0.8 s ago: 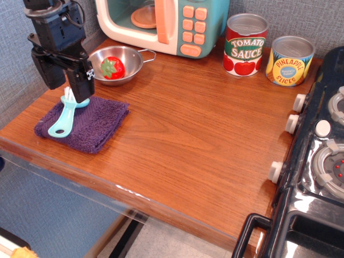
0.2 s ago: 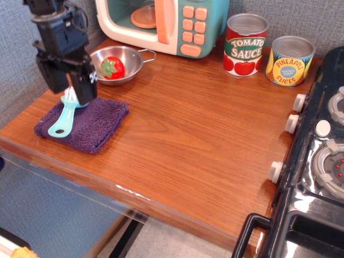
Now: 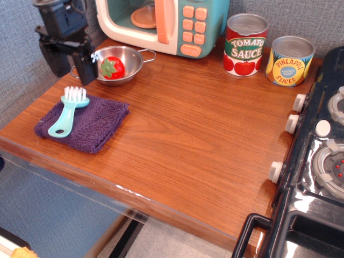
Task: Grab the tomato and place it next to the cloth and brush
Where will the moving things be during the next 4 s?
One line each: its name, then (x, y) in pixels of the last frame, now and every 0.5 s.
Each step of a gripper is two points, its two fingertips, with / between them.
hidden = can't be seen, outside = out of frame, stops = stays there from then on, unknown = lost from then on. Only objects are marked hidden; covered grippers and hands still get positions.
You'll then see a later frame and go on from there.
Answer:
red toy tomato: (113, 68) (113, 68) (114, 69) (112, 68) (114, 61) (110, 85) (118, 131) (123, 144) (127, 144)
black robot gripper: (63, 74)/(89, 82) (74, 62)/(102, 67) (98, 64)/(126, 69) (100, 66)/(124, 71) (103, 57)/(126, 61) (98, 79)/(125, 87) (107, 126)/(133, 137) (111, 132)/(138, 147) (106, 106)/(137, 122)

